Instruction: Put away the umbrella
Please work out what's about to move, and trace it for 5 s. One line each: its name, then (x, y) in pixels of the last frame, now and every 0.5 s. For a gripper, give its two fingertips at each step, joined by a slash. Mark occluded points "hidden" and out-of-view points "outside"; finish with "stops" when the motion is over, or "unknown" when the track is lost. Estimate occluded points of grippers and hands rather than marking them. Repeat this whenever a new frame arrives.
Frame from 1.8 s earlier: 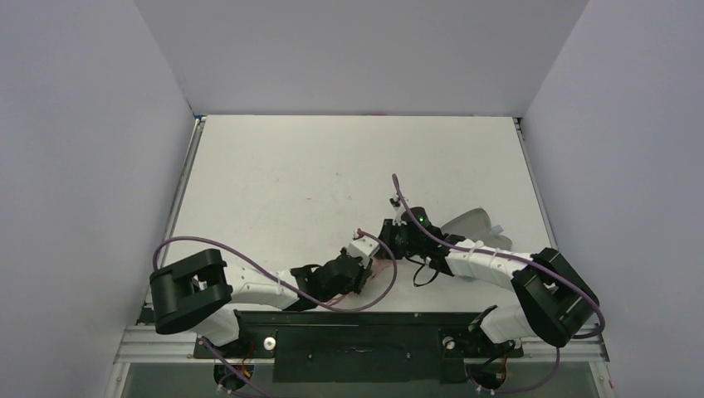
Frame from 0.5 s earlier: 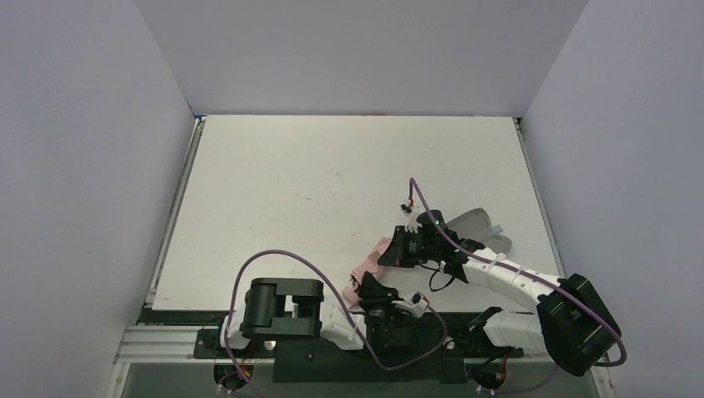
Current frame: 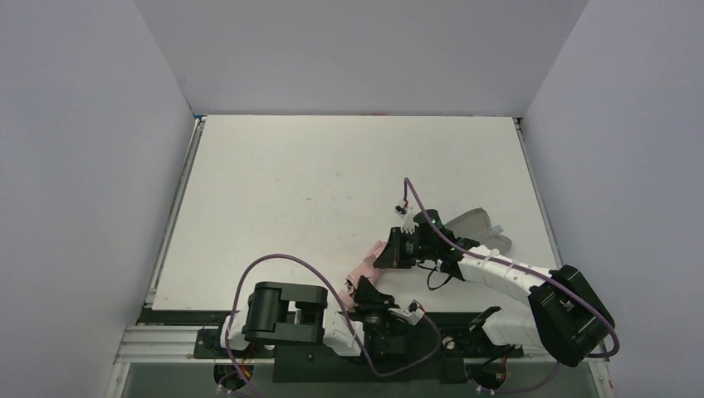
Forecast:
robot's right gripper: (373, 264)/(373, 264) (369, 263)/(369, 263) (360, 265)/(360, 265) (355, 268)/(355, 268) (359, 264)/(359, 264) (355, 266)/(355, 266) (352, 270)/(352, 270) (359, 261)/(359, 261) (357, 264)/(357, 264) (351, 264)/(351, 264) (359, 258)/(364, 256)

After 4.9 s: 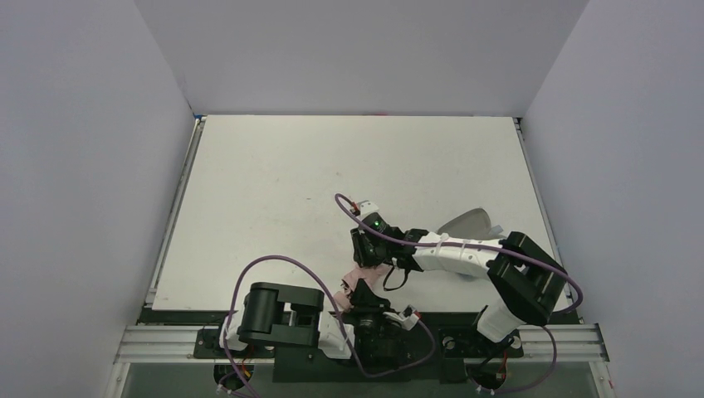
folded pink umbrella: (361, 281) (368, 278) (376, 274) (378, 272) (378, 272) (376, 273) (373, 273) (374, 259) (378, 239) (382, 222) (382, 228)
robot's left gripper: (362, 282)/(364, 284) (368, 282)/(369, 285) (378, 269)/(393, 289) (378, 276)/(395, 305) (336, 252)/(364, 274) (295, 246)/(327, 259) (292, 251)/(324, 262) (289, 257)/(320, 267) (291, 257)/(321, 267) stops
robot's right gripper: (356, 258)/(360, 257) (360, 250)/(382, 244) (395, 235)/(420, 241) (407, 235)/(431, 247) (398, 249)/(419, 264) (380, 258)/(398, 273) (375, 261)/(389, 274) (373, 262)/(380, 269) (373, 248)/(381, 250) (378, 210)/(388, 209) (377, 227)/(387, 227)

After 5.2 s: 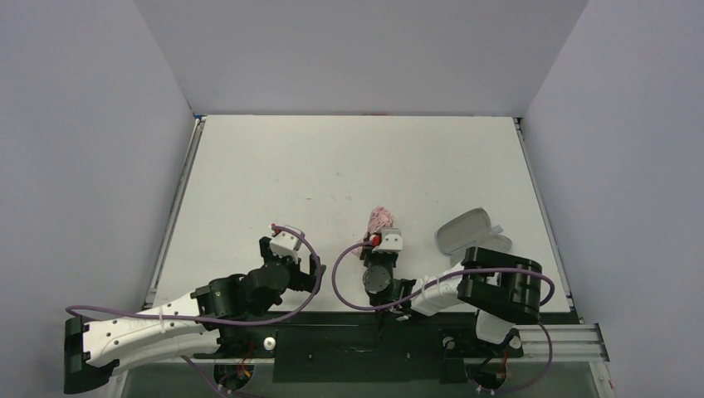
folded pink umbrella: (376, 232) (424, 195) (488, 202) (523, 212) (534, 218) (509, 219) (433, 220) (384, 233) (372, 228) (369, 222) (369, 215)
blue clamshell case with grey lining: (474, 239) (474, 239) (474, 239) (474, 240) (476, 243) (443, 249) (382, 259) (370, 260) stops
robot's left gripper: (295, 254)/(325, 265) (305, 256)/(334, 269) (362, 246)/(389, 262) (417, 229)/(443, 244) (442, 231)/(450, 236) (411, 240)/(411, 240) (339, 245)/(354, 250) (314, 250)/(341, 256) (332, 246)/(355, 263) (358, 234)/(380, 252) (374, 242)/(378, 247)
robot's right gripper: (372, 232)/(382, 232) (420, 188)/(430, 190) (483, 194)/(493, 199) (522, 202)/(531, 209) (529, 210)/(538, 217) (510, 208)/(519, 214) (423, 213)/(431, 213) (373, 228)/(378, 225) (365, 221)/(369, 217) stops

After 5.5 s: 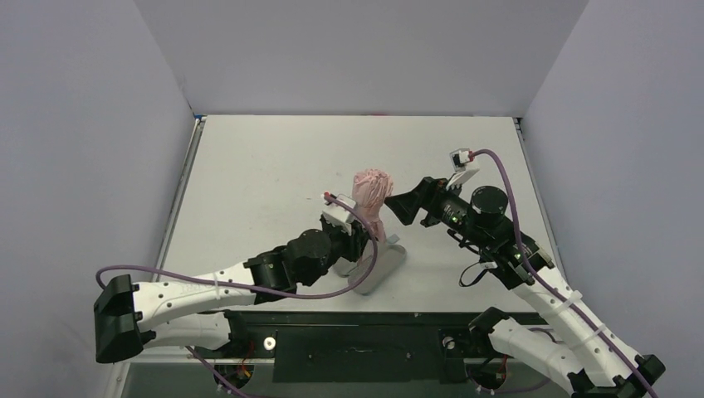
folded pink umbrella: (370, 208) (379, 211) (380, 218) (382, 218) (393, 215) (391, 222) (391, 231) (392, 240) (390, 235) (372, 247) (361, 252)
blue clamshell case with grey lining: (368, 261) (368, 261) (368, 261) (368, 261) (368, 261) (368, 258) (368, 257) (368, 255) (365, 262) (354, 261) (348, 263)
robot's left gripper: (364, 224)/(371, 228) (366, 225)/(373, 229) (366, 223)/(373, 227) (360, 220)/(383, 236) (361, 237)/(386, 266) (328, 226)/(347, 233) (339, 235)/(352, 240) (346, 243)/(346, 243) (341, 250)/(341, 250) (327, 250)/(327, 250) (323, 253)/(323, 253)
robot's right gripper: (386, 199)/(406, 197) (377, 186)/(399, 194) (365, 200)/(386, 208) (374, 204)/(382, 207) (384, 203)/(391, 205) (385, 210)/(390, 211) (381, 216)/(385, 217) (383, 230)/(388, 230) (386, 225)/(391, 225) (362, 241)/(366, 239) (350, 245)/(354, 242)

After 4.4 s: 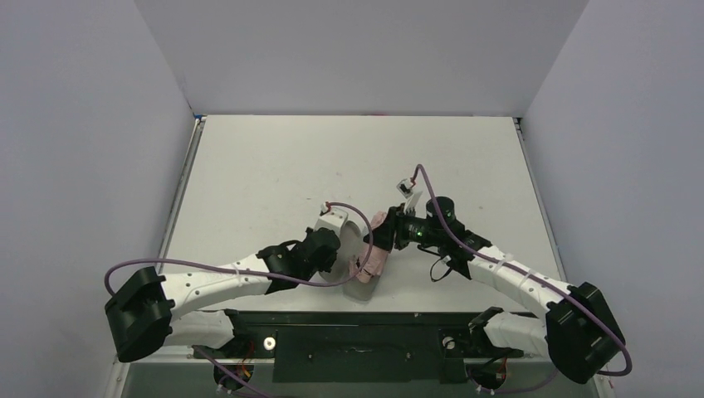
folded pink umbrella: (373, 246) (363, 252) (357, 263) (360, 269) (363, 272) (364, 272) (363, 271) (362, 270) (359, 269) (357, 262) (357, 264)
robot's right gripper: (365, 237)/(370, 236) (351, 244)/(355, 242) (344, 258)/(347, 255) (348, 256)/(362, 247) (353, 244)/(373, 237) (375, 228)/(401, 229) (379, 247)/(400, 254) (372, 248)/(384, 253) (374, 248)/(377, 249) stops

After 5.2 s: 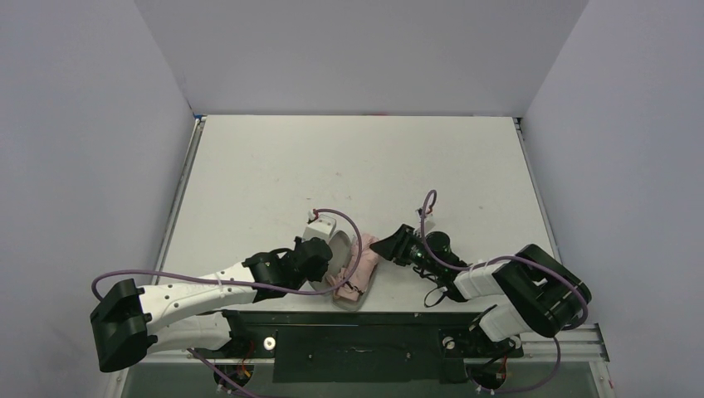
folded pink umbrella: (359, 268) (356, 275) (359, 277) (360, 276) (358, 276) (355, 280) (358, 285) (363, 289) (364, 289) (364, 290) hidden
blue clamshell case with grey lining: (345, 269) (345, 270) (347, 272) (347, 272) (347, 273) (349, 279) (353, 284) (358, 286) stops
robot's left gripper: (318, 260)/(318, 260) (319, 260)/(319, 260) (317, 258)/(325, 261) (288, 237)/(300, 238) (310, 248)/(318, 250) (333, 249)/(340, 252) (343, 258)/(349, 260) (341, 261)/(347, 263) (353, 261)/(359, 264) stops
robot's right gripper: (372, 246)/(376, 247) (368, 255)/(376, 256) (367, 256)/(386, 255) (388, 240)/(400, 242) (388, 255)/(396, 256) (374, 255)/(381, 256) (381, 240)/(401, 245) (375, 261)/(392, 269) (371, 261)/(386, 270) (372, 265)/(388, 275) (369, 270)/(376, 274)

